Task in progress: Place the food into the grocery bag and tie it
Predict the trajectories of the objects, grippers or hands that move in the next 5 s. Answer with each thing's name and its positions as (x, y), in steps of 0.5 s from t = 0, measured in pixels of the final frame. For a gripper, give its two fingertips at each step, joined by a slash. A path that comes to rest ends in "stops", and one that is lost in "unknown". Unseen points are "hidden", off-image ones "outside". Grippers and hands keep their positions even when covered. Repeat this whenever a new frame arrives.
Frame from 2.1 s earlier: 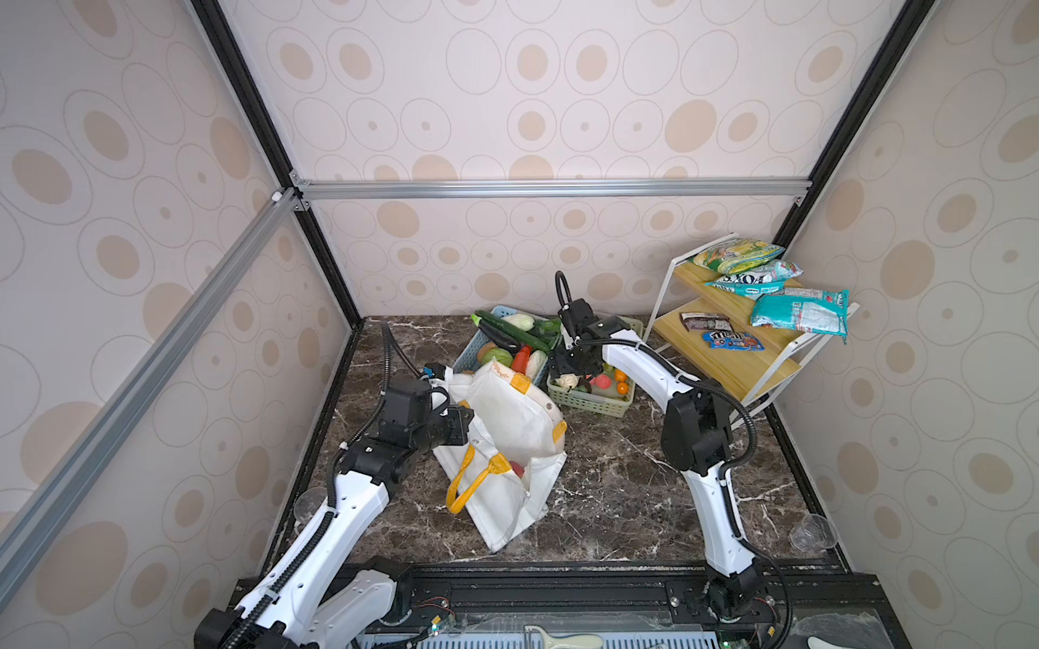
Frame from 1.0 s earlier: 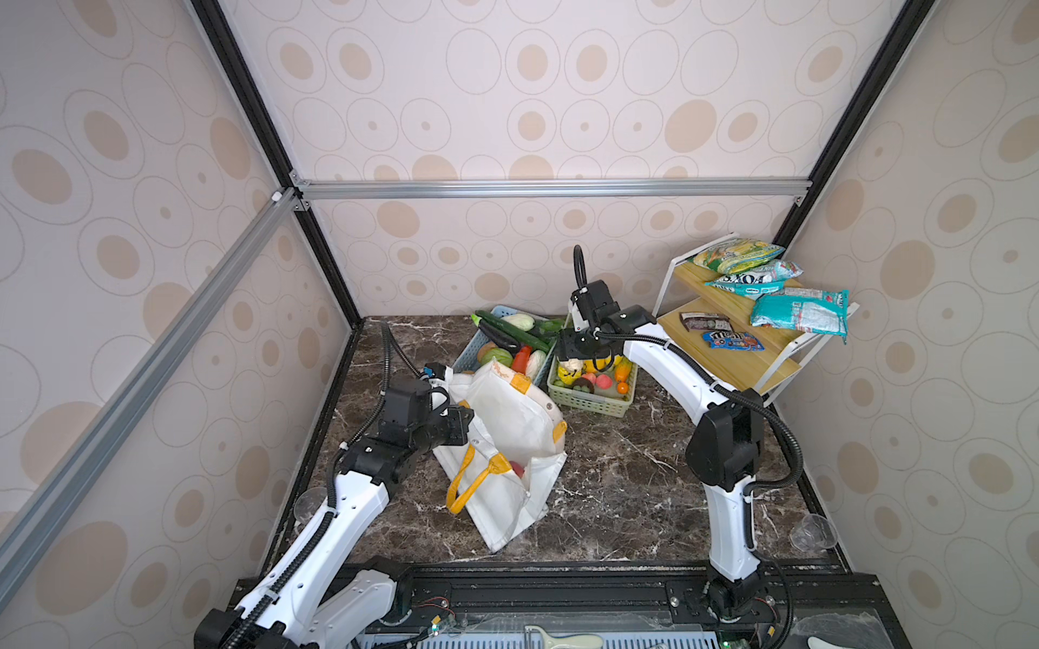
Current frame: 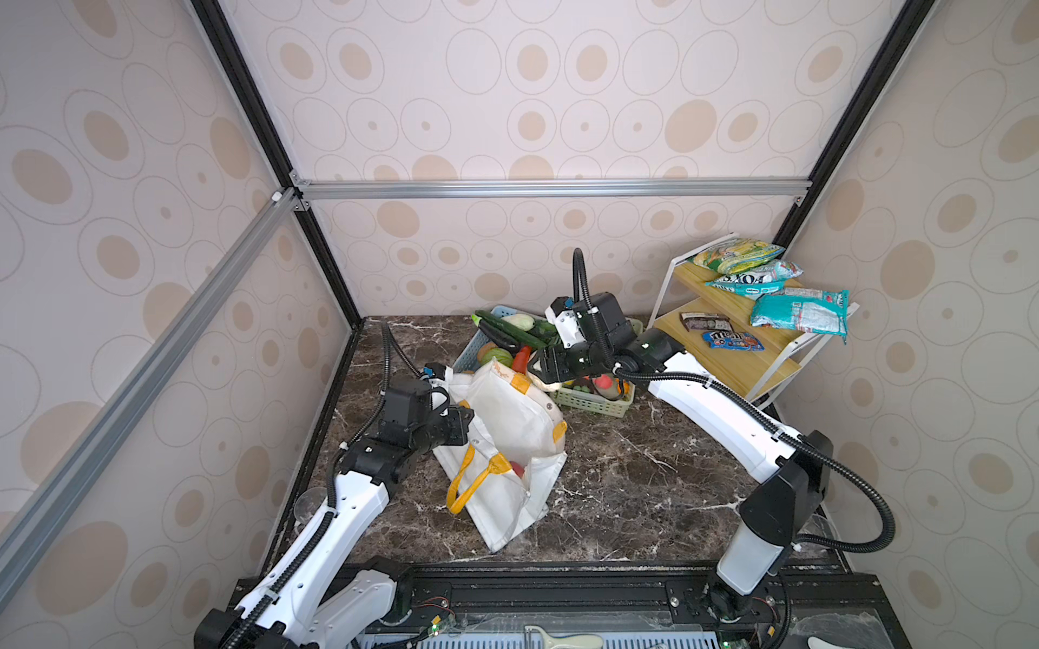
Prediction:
beige round fruit: (541, 376) (515, 410) (504, 435) (502, 444) (503, 450) (503, 457) (504, 465) stops
right gripper: (532, 368)/(544, 383) (503, 406)/(521, 420) (493, 431)/(513, 446) (492, 439)/(512, 454) (492, 445)/(513, 460) (493, 452)/(513, 468) (494, 460)/(513, 477) (494, 466)/(513, 484) (492, 468)/(510, 486) (487, 467)/(505, 486) (486, 460)/(505, 479)

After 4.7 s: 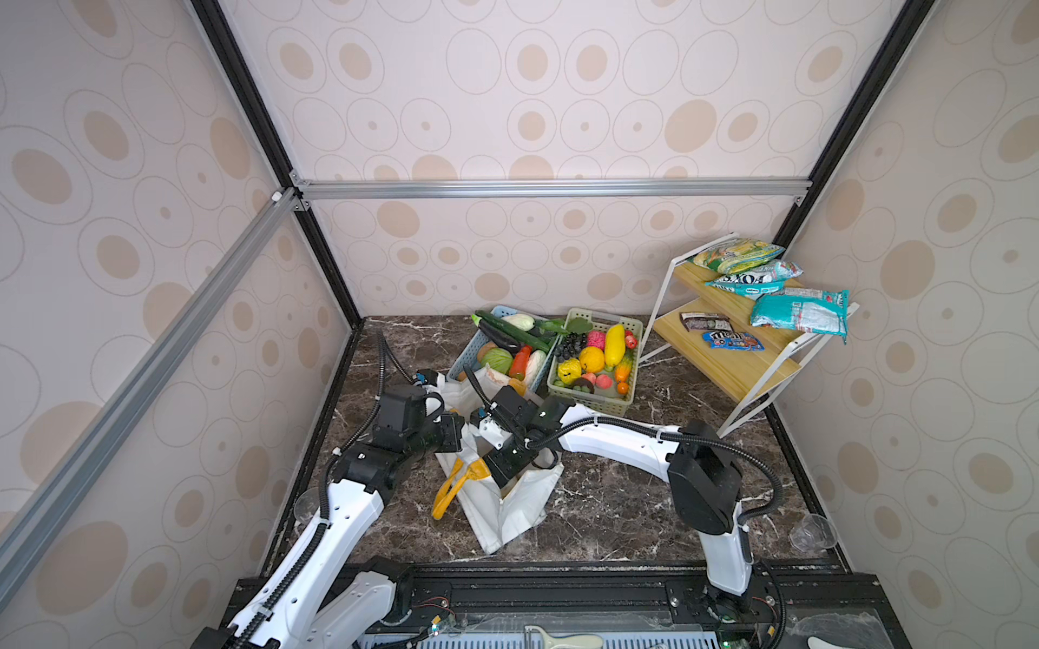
right gripper: (485, 466)/(503, 485) (487, 456)/(507, 475) (488, 451)/(508, 474) (489, 435)/(507, 459) (519, 398)/(542, 418) (564, 387)/(587, 400) (576, 373)/(591, 384) (569, 375)/(589, 384) (562, 378)/(586, 386) stops

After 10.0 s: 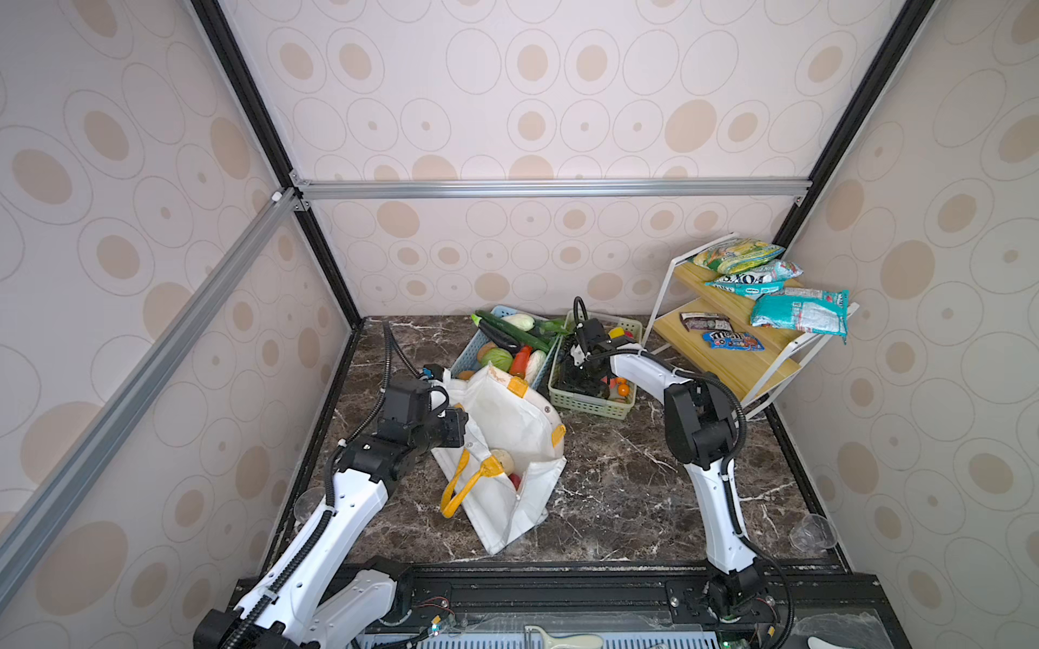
small green fruit: hidden hidden (573, 385) (575, 381) (576, 372) (575, 358) (572, 353) (544, 367) (517, 404) (505, 434) hidden
right gripper: (557, 385)/(578, 393) (557, 385)/(576, 393) (563, 383)/(580, 391) (566, 379)/(582, 387) (568, 369)/(582, 378) (568, 354)/(582, 364) (566, 348)/(578, 360) (537, 362)/(550, 375) (506, 401)/(524, 414) (496, 431)/(513, 444) (494, 433)/(509, 451)

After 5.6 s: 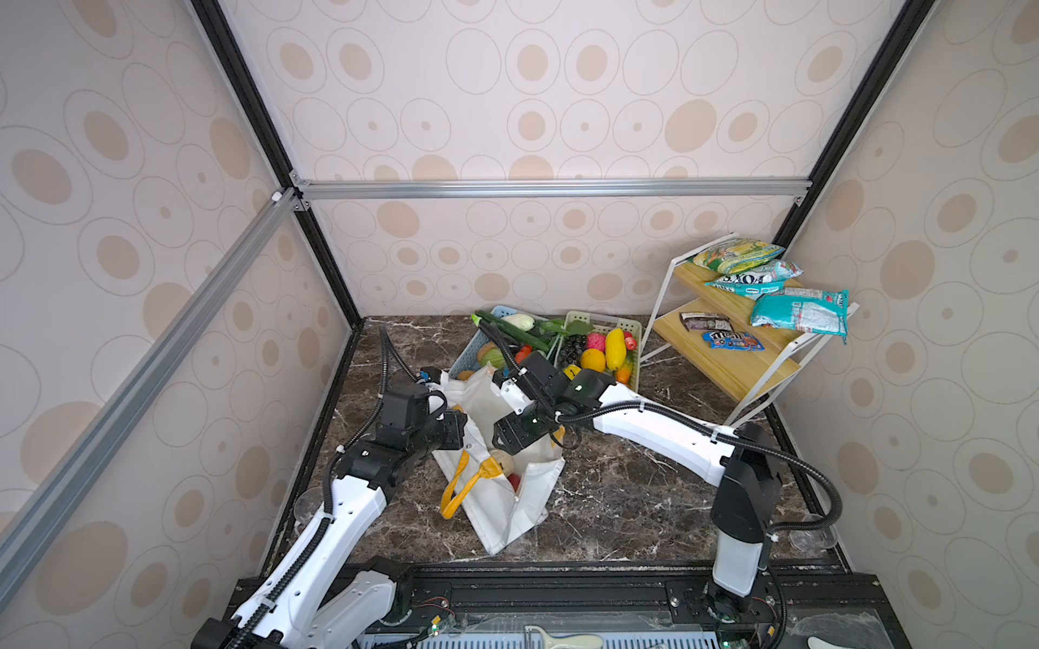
pink peach: hidden hidden hidden (609, 383) (608, 383) (606, 383) (603, 382) (599, 381) (597, 373) (596, 365) (592, 358)
right gripper: (492, 428)/(507, 454) (516, 403)/(533, 424) (539, 377)/(559, 394) (561, 357)/(582, 370) (573, 365)/(596, 375) (587, 379)/(609, 386) (589, 381)/(611, 388) (588, 380)/(609, 388) (588, 371)/(606, 380) (588, 362)/(604, 372) (586, 354)/(600, 365)

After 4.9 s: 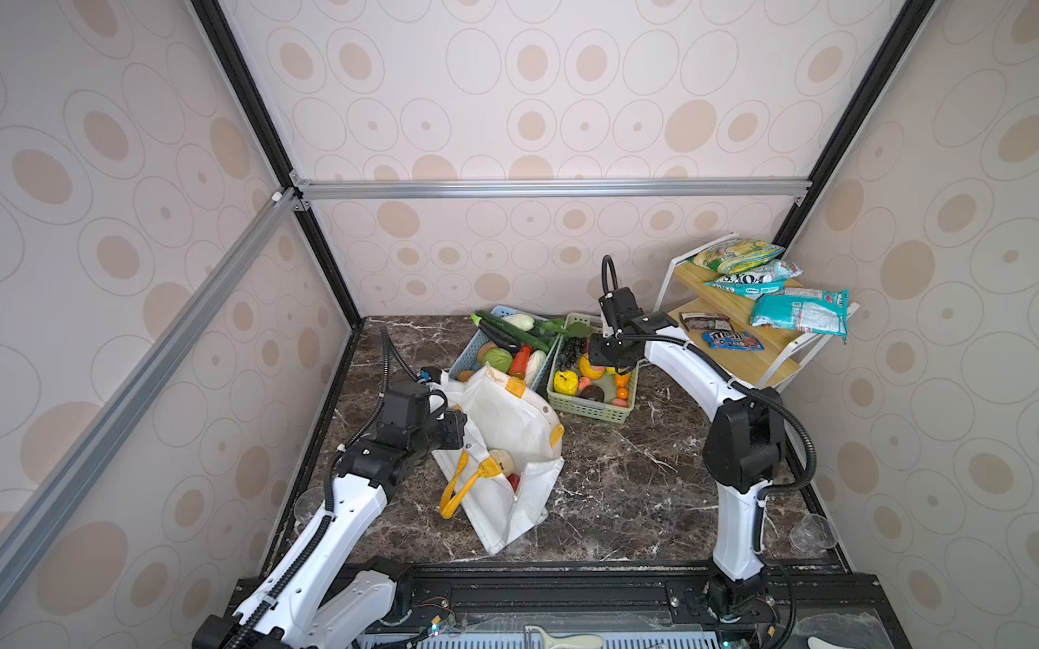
pink peach: (594, 359) (583, 355) (552, 368) (521, 399) (513, 414) (501, 430) (484, 438) hidden hidden hidden hidden
right gripper: (588, 355)/(602, 365) (578, 349)/(589, 363) (545, 360)/(558, 376) (511, 393)/(528, 407) (504, 408)/(520, 422) (497, 418)/(511, 433) (492, 414)/(500, 435) (490, 417)/(497, 438) (494, 400)/(506, 424) (531, 388)/(542, 407) (558, 381)/(568, 398)

